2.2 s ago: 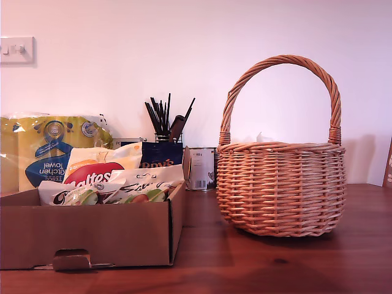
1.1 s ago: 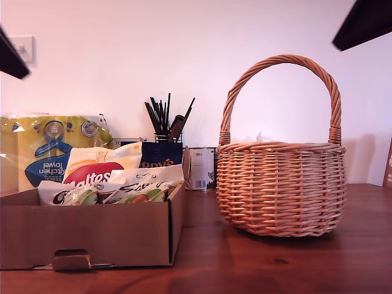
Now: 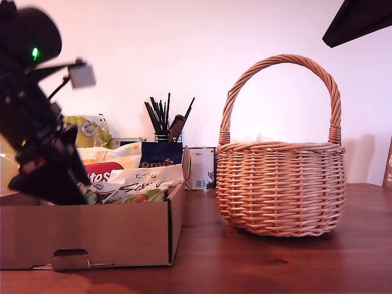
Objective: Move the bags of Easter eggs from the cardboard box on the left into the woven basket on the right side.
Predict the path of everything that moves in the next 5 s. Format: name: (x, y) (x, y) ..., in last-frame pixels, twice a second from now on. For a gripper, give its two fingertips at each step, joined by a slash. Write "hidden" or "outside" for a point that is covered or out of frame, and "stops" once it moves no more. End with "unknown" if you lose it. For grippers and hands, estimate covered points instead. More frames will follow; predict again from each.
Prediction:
white and green Easter egg bag: (81, 205) (80, 209) (80, 209) (69, 202) (68, 193) (66, 185) (126, 127) (185, 68) (245, 75) (270, 95) hidden
left gripper: (91, 211)/(89, 185) (85, 219)/(86, 202) (85, 216)/(86, 211) (72, 206)/(75, 202) (72, 193)/(75, 188) (71, 179)/(75, 175) (123, 116)/(127, 112) (175, 53)/(178, 49) (239, 62)/(243, 57) (265, 86)/(269, 79) (248, 72)/(251, 66)
right gripper: (331, 48)/(323, 39) (329, 47)/(320, 38) (328, 47)/(319, 37) (328, 47)/(319, 37) (328, 47)/(319, 37) (328, 47)/(319, 37) (329, 47)/(320, 38) (330, 48)/(321, 39) (349, 46)/(340, 38) (364, 46)/(354, 38) (366, 46)/(356, 38)

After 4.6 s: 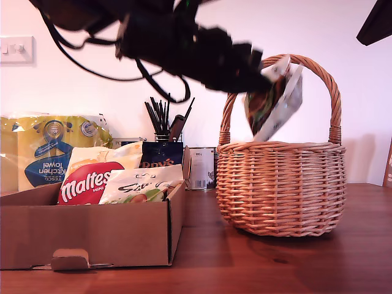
white and green Easter egg bag: (141, 196) (141, 196) (141, 196) (141, 196) (141, 196) (141, 196) (146, 197) (145, 201) (138, 206) (134, 203) (135, 198)
red and cream Maltesers bag: (99, 184) (99, 184) (99, 184) (99, 184) (99, 184) (99, 184) (102, 183) (104, 183) (104, 183) (108, 183) (110, 183)
dark blue Terry's bag: (152, 176) (152, 176) (152, 176) (152, 176) (152, 176) (152, 176) (154, 176) (155, 176) (156, 176) (159, 176) (160, 176)
left gripper: (268, 91)/(272, 84) (243, 68)/(246, 62) (218, 45)/(220, 39) (190, 47)/(193, 41) (157, 145)/(157, 137) (149, 195)/(144, 176) (160, 207)/(152, 181) (159, 210)/(155, 193) (150, 212)/(151, 208) (137, 209)/(138, 205) (131, 186)/(134, 182)

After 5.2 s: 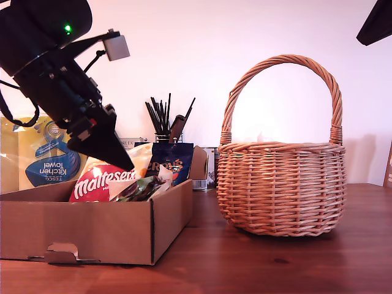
white and green Easter egg bag: (137, 196) (137, 197) (134, 204) (131, 210) (125, 213) (115, 215) (119, 194) (121, 184) (124, 179) (134, 166) (147, 141)
left gripper: (130, 171)/(134, 167) (137, 192)/(134, 171) (143, 200)/(135, 181) (149, 209)/(137, 190) (147, 213)/(143, 206) (135, 213)/(136, 208) (129, 189)/(133, 185) (128, 181)/(131, 176) (131, 172)/(135, 167) (141, 150)/(144, 145) (152, 123)/(156, 118)

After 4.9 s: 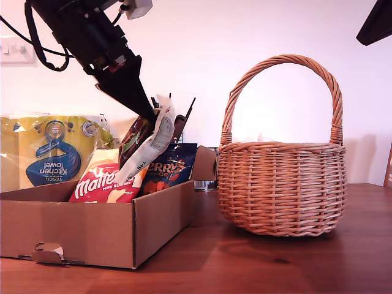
white and green Easter egg bag: (146, 140) (151, 146) (153, 183) (153, 183) (153, 183) (154, 182) (153, 182) (153, 162) (154, 112) (155, 63) (162, 26)
left gripper: (153, 123)/(156, 119) (152, 121)/(156, 117) (139, 132)/(144, 128) (151, 140)/(154, 135) (158, 172)/(160, 155) (157, 193)/(159, 172) (152, 198)/(157, 181) (149, 179)/(156, 165) (149, 121)/(156, 109) (149, 64)/(156, 53) (155, 21)/(161, 13)

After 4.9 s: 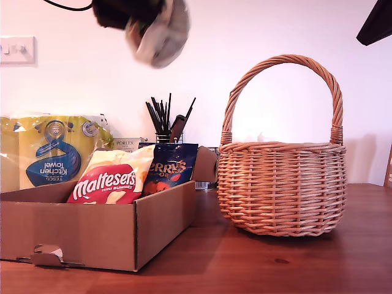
white and green Easter egg bag: (159, 30) (177, 9) (219, 45) (242, 64) (265, 82) (279, 123) (284, 167) stops
left gripper: (151, 26)/(158, 16) (168, 4)/(173, 0) (221, 47)/(226, 34) (248, 67)/(252, 51) (276, 86)/(278, 69) (272, 89)/(281, 50) (234, 83)/(250, 24) (136, 93)/(142, 73) (90, 104)/(94, 100) (83, 128)/(87, 123) (93, 148)/(96, 144)
right gripper: (366, 46)/(356, 38) (365, 45)/(356, 37) (365, 45)/(356, 37) (375, 38)/(366, 30) (385, 31)/(376, 23) (390, 28)/(380, 20) (389, 28)/(380, 20) (388, 28)/(379, 20) (318, 42)/(310, 34) (264, 55)/(257, 46) (259, 58)/(252, 49)

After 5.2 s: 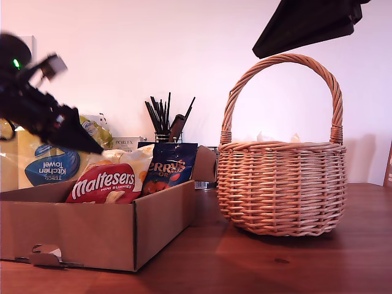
red and cream Maltesers bag: (110, 184) (110, 184) (110, 184) (111, 184) (112, 181) (116, 174) (135, 177) (143, 181) (143, 185) (142, 183) (137, 176)
cardboard box: (90, 219) (90, 219) (90, 219) (90, 219) (90, 219) (91, 219) (96, 220) (100, 222) (103, 224) stops
left gripper: (100, 154)/(104, 149) (100, 160)/(98, 159) (99, 163)/(91, 165) (101, 168)/(89, 173) (105, 170)/(90, 174) (104, 160)/(89, 166) (128, 178)/(107, 177) (139, 193)/(116, 187) (141, 204)/(122, 195) (140, 199)/(128, 193) (135, 188)/(124, 183)

